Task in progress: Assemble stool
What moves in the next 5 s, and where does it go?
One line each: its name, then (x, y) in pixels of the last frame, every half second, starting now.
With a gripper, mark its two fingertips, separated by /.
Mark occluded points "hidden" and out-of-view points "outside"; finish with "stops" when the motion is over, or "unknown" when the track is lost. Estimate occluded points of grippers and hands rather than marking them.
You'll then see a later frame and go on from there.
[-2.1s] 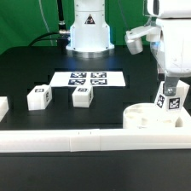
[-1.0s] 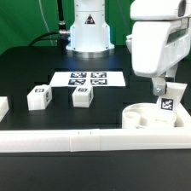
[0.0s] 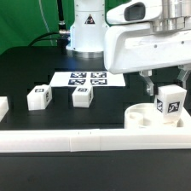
white stool leg with tags: (170, 104) (167, 104) (164, 103) (166, 100) (167, 98) (162, 99) (157, 101) stops
round white stool seat: (151, 118) (152, 118) (152, 118) (151, 118) (150, 117) (149, 116) stops
gripper: (157, 94)/(176, 91) (156, 93)/(176, 91) (157, 91)/(176, 91) (166, 88)/(181, 90) (171, 87)/(181, 91) (173, 87)/(179, 91) (172, 80)/(188, 86) (169, 78)/outside (164, 79)/outside (163, 81)/outside (163, 83)/outside

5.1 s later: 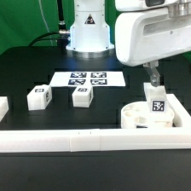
white stool leg with tags: (157, 101) (157, 101) (157, 101) (157, 101) (157, 102) (159, 102) (161, 101) (163, 101) (165, 101) (169, 101) (173, 100)
round white stool seat: (147, 117) (147, 117) (147, 117) (147, 117) (148, 117) (150, 118) (151, 118) stops
gripper: (162, 84)/outside (161, 89)/(178, 77) (165, 94)/(166, 81) (163, 97)/(157, 85) (160, 94)/(157, 88) (157, 94)/(163, 88) (154, 93)/(168, 89) (153, 92)/(170, 90) (156, 89)/(176, 90) (162, 88)/(180, 90) (168, 87)/(181, 90)

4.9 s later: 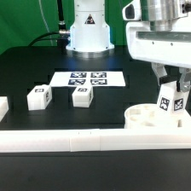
gripper: (167, 86)/(181, 90) (166, 85)/(186, 91) (166, 82)/outside (161, 84)/outside (162, 87)/outside (164, 88)/outside (166, 90)/(186, 79) (169, 91)/(176, 80) (177, 90)/(168, 81) (178, 92)/(153, 84) (182, 95)/(158, 86)

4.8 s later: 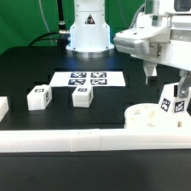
white stool leg with tags: (175, 101) (175, 101) (174, 102) (174, 103) (174, 104) (174, 105) (172, 106) (169, 107) (166, 107) stops
gripper: (178, 95)/(154, 87) (184, 96)/(162, 87) (177, 95)/(166, 90) (175, 95)/(166, 90) (170, 95)/(170, 90) (167, 94)/(173, 90) (163, 94)/(176, 91) (158, 93)/(175, 91) (149, 94)/(178, 92) (128, 84)/(164, 82) (129, 85)/(164, 83)

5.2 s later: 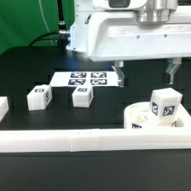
gripper: (127, 86)/(162, 83) (86, 91)/(122, 88) (72, 94)/(107, 91) (60, 95)/(94, 93) (63, 101)/(94, 101) (66, 98)/(97, 98) (70, 93)/(100, 93) (66, 94)/(95, 95) (66, 96)/(95, 98) (68, 96)/(96, 98) (75, 99)/(89, 100)

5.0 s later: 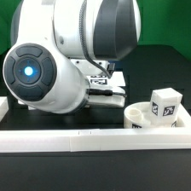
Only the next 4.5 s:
white stool leg with tags: (83, 95) (86, 85) (89, 77) (93, 77) (101, 77) (111, 80) (121, 83) (129, 85) (133, 87) (133, 91)
gripper: (75, 99)/(89, 100) (80, 85)/(96, 85) (79, 79)/(95, 80) (87, 75)/(104, 75) (90, 79)/(107, 80) (104, 71)/(122, 71) (113, 73)/(132, 72) (116, 73)/(135, 72) (124, 76)/(143, 75) (124, 79)/(143, 78)

